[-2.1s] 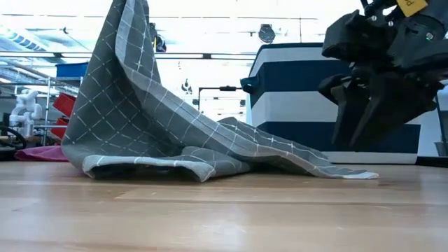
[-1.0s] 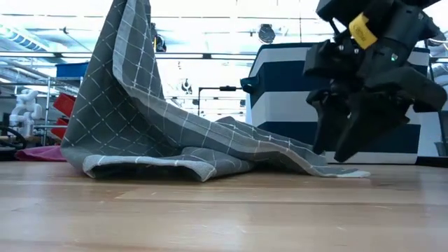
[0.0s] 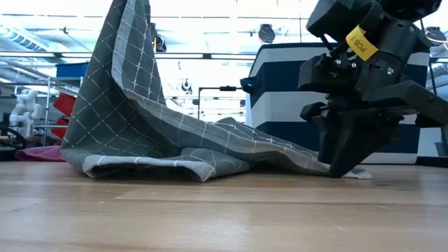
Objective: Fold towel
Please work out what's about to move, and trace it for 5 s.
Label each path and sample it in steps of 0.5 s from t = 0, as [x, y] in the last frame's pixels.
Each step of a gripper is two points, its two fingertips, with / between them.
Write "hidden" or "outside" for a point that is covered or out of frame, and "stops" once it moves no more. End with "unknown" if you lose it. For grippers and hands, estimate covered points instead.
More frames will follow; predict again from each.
grey checked towel: [170, 118] [174, 115] [197, 104] [221, 90] [243, 76] [265, 62] [263, 63] [255, 68] [247, 73] [253, 76] [255, 71]
robot's right gripper: [329, 195]/[320, 190] [330, 174]/[330, 174] [324, 78]/[324, 78] outside outside outside outside outside outside outside outside

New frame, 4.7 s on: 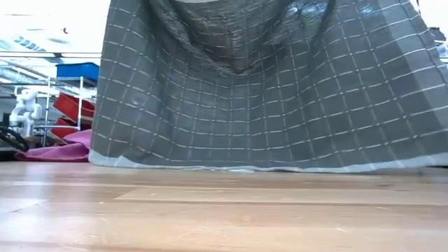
grey checked towel: [259, 77] [252, 67] [240, 65] [221, 63] [189, 21] [213, 79] [237, 137] [244, 148] [247, 148] [253, 147] [260, 146]
robot's left gripper: outside outside outside outside outside outside [135, 25]/[135, 25] [142, 33]/[142, 33] [169, 29]/[169, 29] [151, 64]/[151, 64] [152, 56]/[152, 56]
robot's right gripper: outside outside outside outside outside [352, 17]/[352, 17] [355, 80]/[355, 80] [354, 73]/[354, 73] [366, 76]/[366, 76] [388, 85]/[388, 85] [417, 48]/[417, 48]

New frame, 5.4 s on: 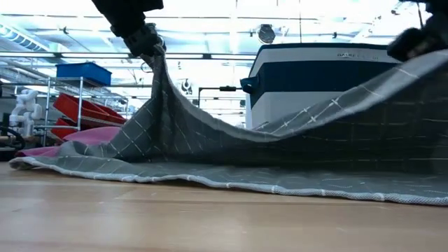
grey checked towel: [262, 148] [258, 152] [254, 155] [251, 158] stops

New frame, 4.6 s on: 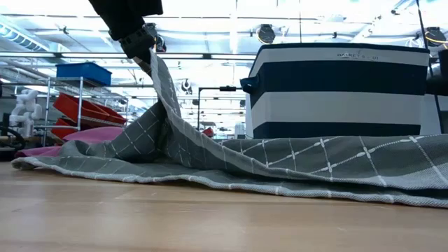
grey checked towel: [251, 160] [251, 160] [251, 160] [251, 160] [251, 160] [251, 160] [252, 161] [259, 164] [259, 164] [256, 164] [252, 165]
robot's left gripper: [150, 61]/[150, 61] [150, 61]/[150, 61] [150, 61]/[150, 61] [150, 62]/[150, 62] [150, 62]/[150, 62] [150, 62]/[150, 62] [150, 62]/[150, 62] [150, 62]/[150, 62] [150, 62]/[150, 62] [149, 62]/[149, 62] [133, 70]/[133, 70]
robot's right gripper: outside outside outside outside outside outside outside outside outside [412, 101]/[393, 100] [407, 176]/[393, 170]

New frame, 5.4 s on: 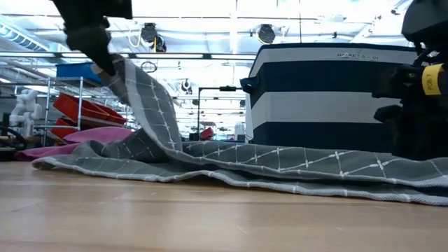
grey checked towel: [245, 165] [231, 162] [221, 160] [221, 161] [223, 163] [224, 164] [224, 164] [224, 164] [224, 164] [228, 162] [251, 151]
robot's left gripper: [110, 75]/[110, 75] [46, 81]/[46, 81] outside [6, 73]/[5, 73] [33, 72]/[30, 75] [98, 68]/[93, 67] [148, 97]/[146, 102] [168, 102]/[167, 108] [172, 101]/[171, 107] [187, 103]/[188, 107] [230, 102]/[231, 100]
robot's right gripper: [409, 193]/[395, 186] [406, 194]/[395, 187] [409, 195]/[398, 189] [408, 193]/[398, 188] [413, 189]/[404, 184] [376, 159]/[369, 155] [398, 163]/[395, 160] [431, 169]/[429, 166] [437, 187]/[435, 184] [437, 179]/[437, 179] [392, 73]/[392, 73]

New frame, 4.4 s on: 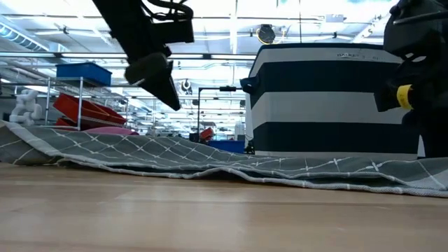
grey checked towel: [224, 164] [246, 153] [269, 142] [287, 133] [289, 135] [289, 135] [286, 132] [282, 130] [267, 130] [274, 130] [292, 119]
robot's left gripper: [179, 103]/[179, 108] [223, 100]/[224, 99] [255, 91]/[256, 89] [274, 63]/[271, 56] [314, 63]/[310, 55] [326, 38]/[318, 28] [328, 40]/[319, 30] [326, 51]/[312, 43] [310, 99]/[306, 97] [299, 130]/[299, 130] [264, 113]/[264, 113]
robot's right gripper: [437, 184]/[437, 184] [403, 104]/[403, 104] outside outside outside outside outside outside outside outside outside

